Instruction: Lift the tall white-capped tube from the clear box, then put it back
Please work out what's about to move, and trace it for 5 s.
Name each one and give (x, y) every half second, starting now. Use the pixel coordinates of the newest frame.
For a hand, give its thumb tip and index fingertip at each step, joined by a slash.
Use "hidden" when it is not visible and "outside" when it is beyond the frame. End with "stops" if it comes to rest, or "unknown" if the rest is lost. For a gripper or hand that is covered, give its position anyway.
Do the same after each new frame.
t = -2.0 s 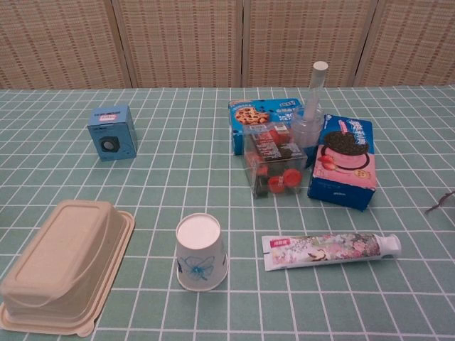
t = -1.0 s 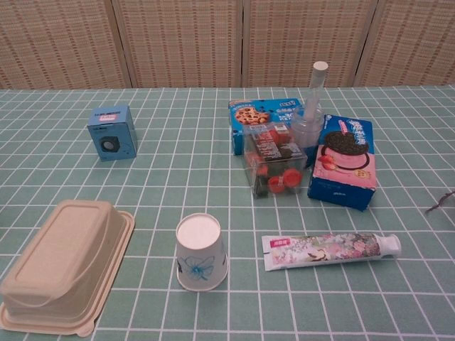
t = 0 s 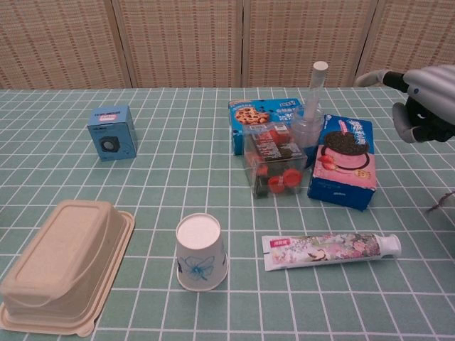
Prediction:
tall white-capped clear tube: (311, 108) (311, 108) (310, 108) (306, 107) (308, 107) (309, 108) (310, 108) (309, 108) (309, 107) (309, 100) (305, 85)
right robot hand: (397, 104)/(355, 82) (373, 117)/(333, 98) (358, 116)/(320, 98) (350, 109)/(314, 92) (351, 101)/(320, 72) (331, 102)/(318, 68) (313, 104)/(310, 76) (307, 107)/(304, 92) (305, 107)/(302, 100) (303, 101)/(301, 93) (301, 87)/(299, 77)

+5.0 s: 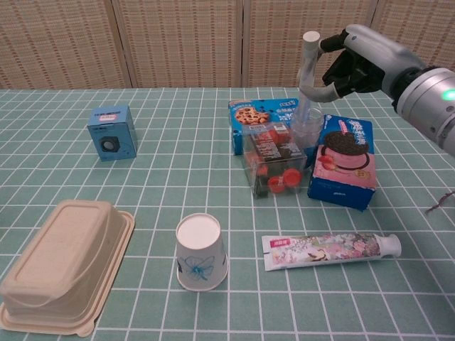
tall white-capped clear tube: (305, 85) (314, 63) (314, 38) (319, 38) (332, 52) (332, 56) (334, 64) (330, 59) (335, 72) (332, 73) (341, 84)
right robot hand: (301, 87)/(299, 77) (309, 66)/(305, 55) (314, 31)/(308, 16) (326, 23)/(316, 10) (332, 48)/(323, 34) (330, 59)/(320, 43) (330, 68)/(321, 51) (329, 59)/(319, 45) (332, 77)/(322, 60) (333, 75)/(321, 58) (336, 93)/(326, 77)

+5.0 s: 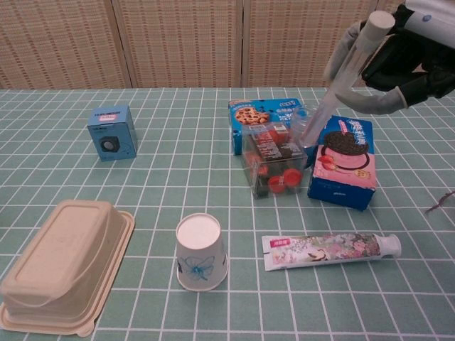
tall white-capped clear tube: (341, 84) (338, 75) (353, 73) (341, 63) (355, 69) (352, 55) (355, 26) (358, 31) (349, 46) (337, 62) (326, 78)
right robot hand: (336, 93)/(326, 77) (333, 85)/(323, 67) (346, 85)/(338, 70) (342, 66)/(332, 50) (348, 78)/(341, 62) (351, 58)/(343, 41) (358, 21)/(352, 7) (360, 25)/(356, 13) (349, 42)/(346, 32) (338, 54)/(334, 45) (321, 76)/(318, 67)

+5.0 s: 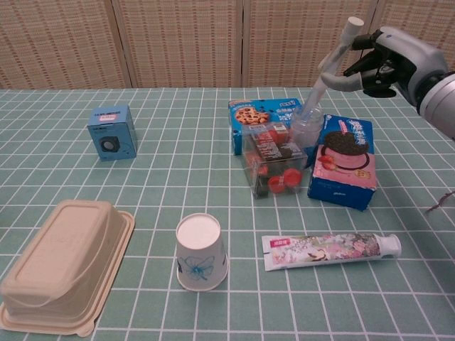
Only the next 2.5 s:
tall white-capped clear tube: (326, 78) (320, 91) (317, 99) (315, 102) (318, 109) (318, 109)
right robot hand: (321, 76)/(318, 67) (315, 90)/(311, 85) (312, 99)/(310, 92) (311, 104)/(308, 98) (314, 113)/(311, 71) (363, 119)/(356, 28)

